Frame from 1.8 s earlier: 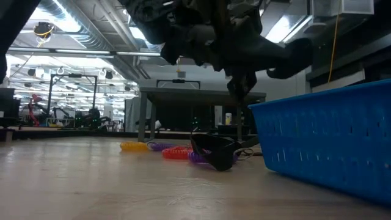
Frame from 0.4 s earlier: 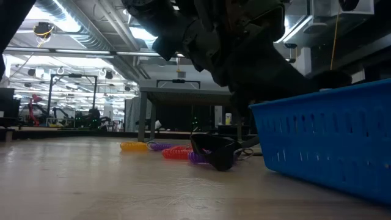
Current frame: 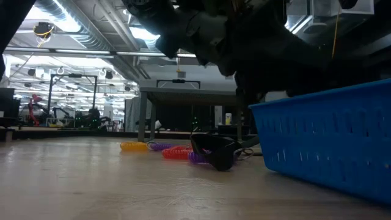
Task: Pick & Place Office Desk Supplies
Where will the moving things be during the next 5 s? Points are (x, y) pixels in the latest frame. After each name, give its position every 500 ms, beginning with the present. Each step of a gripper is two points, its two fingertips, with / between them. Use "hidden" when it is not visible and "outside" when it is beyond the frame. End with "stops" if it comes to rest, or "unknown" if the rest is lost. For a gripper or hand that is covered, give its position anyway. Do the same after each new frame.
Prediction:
black sunglasses: (318, 113) (312, 156) stops
robot's left gripper: (314, 73)/(316, 51) (313, 45)/(318, 14) outside outside outside outside stops
robot's right gripper: outside outside outside outside outside outside (232, 51)/(233, 58) (257, 100)/(252, 104) (268, 136)/(261, 139) (265, 138)/(256, 140) (257, 159)/(253, 158)

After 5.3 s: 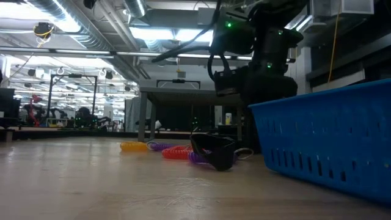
black sunglasses: (258, 143) (269, 82) (281, 21) (303, 57) (324, 93) hidden hidden hidden hidden hidden hidden
robot's right gripper: (251, 159)/(251, 158) (214, 74)/(214, 75) outside (357, 61)/(357, 62) (360, 101)/(356, 113) (364, 58)/(348, 110) (333, 25)/(319, 83) (320, 47)/(312, 80) (225, 93)/(238, 108) (225, 138)/(239, 148) (218, 136)/(232, 145)

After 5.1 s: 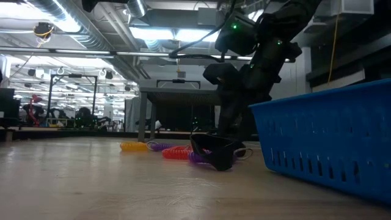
black sunglasses: (219, 141) (219, 141) (218, 130) (256, 92) (320, 37) (335, 55) (348, 94) (357, 146) (359, 169) stops
robot's right gripper: (218, 136)/(232, 145) (209, 147)/(222, 157) (215, 151)/(215, 151) (197, 42)/(197, 43) outside (369, 40)/(369, 41) outside/(378, 61) outside/(339, 71) (234, 39)/(238, 74) (241, 87)/(237, 102) (215, 124)/(212, 134)

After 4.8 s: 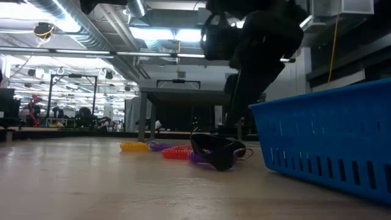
black sunglasses: (230, 148) (230, 148) (227, 143) (226, 123) (250, 62) (312, 32) (321, 51) (345, 115) (352, 136) (357, 134) (357, 134)
robot's left gripper: (129, 1)/outside (128, 2)/outside (127, 4)/outside (127, 4)/outside (127, 5)/outside (131, 10)/outside (162, 32)/(159, 15) (177, 37)/(175, 19) (173, 41)/(166, 21) (199, 86)/(191, 72) (199, 102)/(191, 88)
robot's right gripper: (232, 117)/(227, 127) (235, 148)/(229, 154) (231, 151)/(227, 153) (227, 150)/(227, 150) (236, 56)/(236, 56) (335, 30)/(335, 30) (329, 53)/(327, 61) (358, 30)/(347, 65) (358, 18)/(336, 78) (341, 30)/(327, 82) (301, 1)/(305, 53)

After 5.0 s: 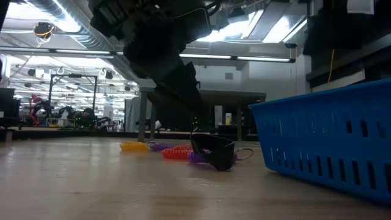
black sunglasses: (214, 151) (214, 151) (212, 151) (210, 151) (217, 117) (243, 70) (282, 18) hidden hidden hidden hidden
robot's left gripper: (199, 102)/(191, 88) (198, 130)/(191, 122) (207, 122)/(200, 111) (201, 145)/(196, 138) (227, 107)/(227, 107) (243, 64)/(242, 64) (298, 13)/(298, 13) (352, 27)/(352, 26) (357, 51)/(360, 12) (336, 30)/outside (244, 3)/outside
robot's right gripper: (301, 1)/(305, 53) outside/(307, 11) outside/(308, 19) outside/(307, 20) outside/(307, 21) outside/(292, 7) outside outside outside outside outside

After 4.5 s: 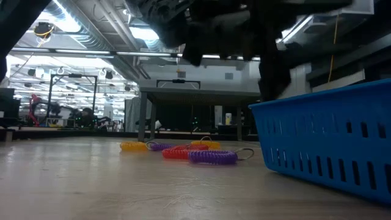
robot's left gripper: (336, 30)/outside (244, 3)/outside outside (145, 14)/(148, 2) (118, 41)/(118, 28) (103, 59)/(101, 46) (105, 58)/(103, 46) (105, 59)/(104, 47) stops
robot's right gripper: outside outside outside/(220, 15) (207, 34)/(214, 53) (200, 85)/(213, 101) (199, 101)/(215, 113) (204, 128)/(217, 135) (202, 139)/(215, 145) (204, 141)/(212, 145) (195, 133)/(196, 133) (190, 124)/(201, 131)

